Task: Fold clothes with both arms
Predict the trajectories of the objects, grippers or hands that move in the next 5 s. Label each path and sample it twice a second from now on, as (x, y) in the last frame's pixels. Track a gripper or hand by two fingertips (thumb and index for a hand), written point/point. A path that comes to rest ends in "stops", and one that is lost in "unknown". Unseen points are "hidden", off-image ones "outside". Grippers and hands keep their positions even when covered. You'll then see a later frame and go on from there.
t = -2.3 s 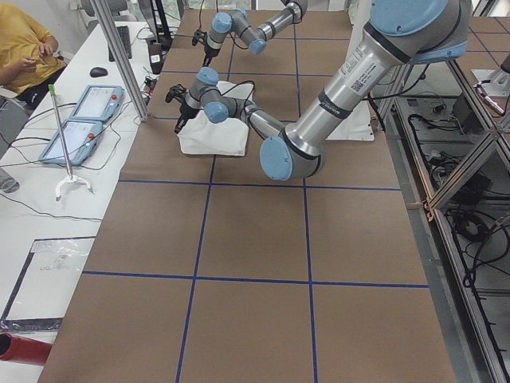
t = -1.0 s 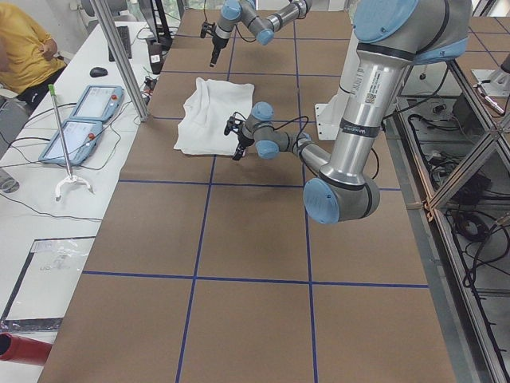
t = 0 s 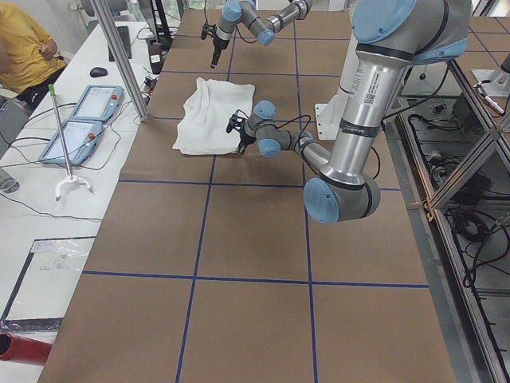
white garment: (214, 120) (208, 127) (201, 134) (195, 141) stops
human hand on the left: outside outside outside (33, 52)/(40, 55) (31, 50)/(37, 53) (28, 49)/(34, 52) (26, 48)/(31, 51) (23, 47)/(29, 52) outside outside outside
human hand on the right: (42, 47)/(43, 54) (41, 47)/(42, 55) (40, 48)/(40, 55) (38, 48)/(39, 55) (36, 47)/(36, 54) (34, 47)/(33, 53) (33, 46)/(32, 52) (35, 46)/(34, 52) (36, 46)/(36, 52) stops
robot's left gripper: (238, 152)/(238, 151) (202, 171)/(203, 171) (163, 174)/(164, 173) (151, 167)/(156, 162) (156, 169)/(167, 158) stops
robot's right gripper: (213, 69)/(215, 57) (215, 72)/(217, 61) (217, 75)/(219, 64) (222, 83)/(225, 73) (233, 98)/(239, 90) (235, 106)/(243, 99) (236, 110)/(243, 104) (238, 112)/(245, 106) (240, 110)/(241, 110) (237, 108)/(237, 108) (235, 105)/(235, 104)

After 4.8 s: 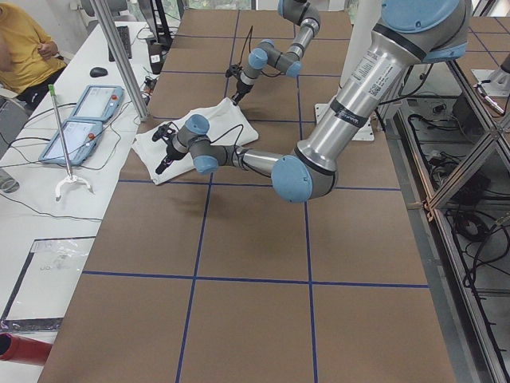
white garment: (194, 141) (199, 139) (202, 136) (202, 136) (202, 136) (202, 136) (202, 136) (203, 136) (205, 134) (207, 133) (230, 124)
robot's left gripper: (158, 173)/(169, 160) (164, 166)/(175, 153) (206, 152)/(214, 135) (251, 150)/(252, 132) (261, 145)/(257, 132) (261, 145)/(257, 132) (260, 142)/(258, 134) (260, 143)/(258, 135) (259, 138)/(259, 138) (260, 127)/(260, 126) (273, 103)/(273, 103)
robot's right gripper: (235, 105)/(235, 105) (240, 101)/(240, 101) (248, 102)/(248, 102) (249, 102)/(249, 102) (249, 102)/(249, 102) (249, 102)/(249, 102) (249, 102)/(249, 102) (249, 102)/(249, 102) (249, 102)/(249, 102) (252, 97)/(252, 97) (277, 77)/(277, 77)

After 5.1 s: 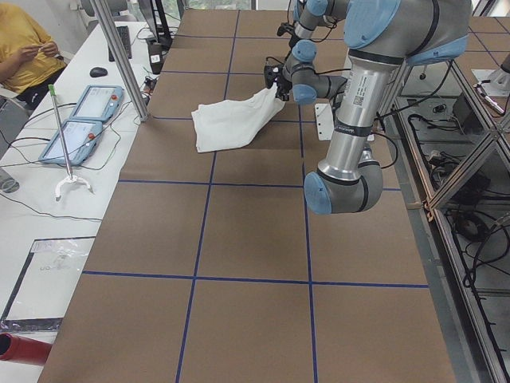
white garment: (234, 122) (247, 122) (253, 123) (246, 127) (242, 129) stops
robot's left gripper: (276, 98)/(276, 98) (293, 85)/(293, 85) (272, 100)/(272, 99) (241, 110)/(241, 110) (211, 130)/(211, 129) (202, 136)/(207, 123) (204, 137)/(211, 123) stops
robot's right gripper: (283, 74)/(283, 74) (294, 66)/(294, 66) (272, 78)/(272, 78) (254, 85)/(254, 85) (236, 95)/(236, 95) (223, 103)/(230, 95) (227, 107)/(234, 98) (232, 112)/(235, 107) (233, 110)/(233, 109) (228, 105)/(228, 105) (220, 100)/(220, 100)

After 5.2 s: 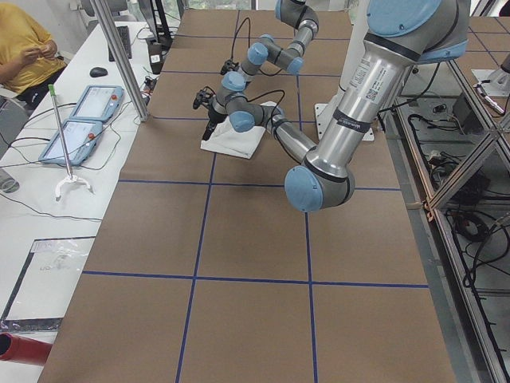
human hand on the left: (35, 48)/(41, 51) (60, 53)/(67, 57) (83, 59)/(91, 63) (91, 62)/(98, 66) (99, 66)/(106, 70) (102, 68)/(108, 72) (102, 68)/(108, 72) (102, 68)/(108, 72) (102, 67)/(108, 71) (106, 48)/(112, 50) (107, 43)/(114, 44)
robot's left gripper: (205, 140)/(212, 126) (205, 141)/(212, 126) (205, 140)/(212, 126) (205, 140)/(212, 125) (205, 140)/(212, 126) (207, 140)/(215, 126) (198, 163)/(212, 150) (189, 220)/(209, 204) (200, 279)/(217, 254) (228, 302)/(238, 273) (231, 293)/(238, 263)
robot's right gripper: (226, 103)/(228, 100) (256, 108)/(260, 98) (265, 112)/(269, 103) (262, 120)/(266, 110) (260, 116)/(264, 107) (246, 89)/(249, 78) (234, 53)/(233, 42) (243, 20)/(239, 11) (264, 7)/outside (272, 7)/outside (272, 7)/outside

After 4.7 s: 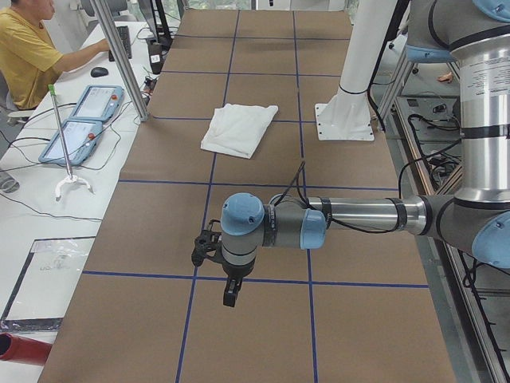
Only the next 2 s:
robot's left gripper: (231, 301)/(240, 271) (230, 292)/(237, 261) (229, 293)/(237, 263) (230, 294)/(237, 264) (236, 298)/(242, 268)

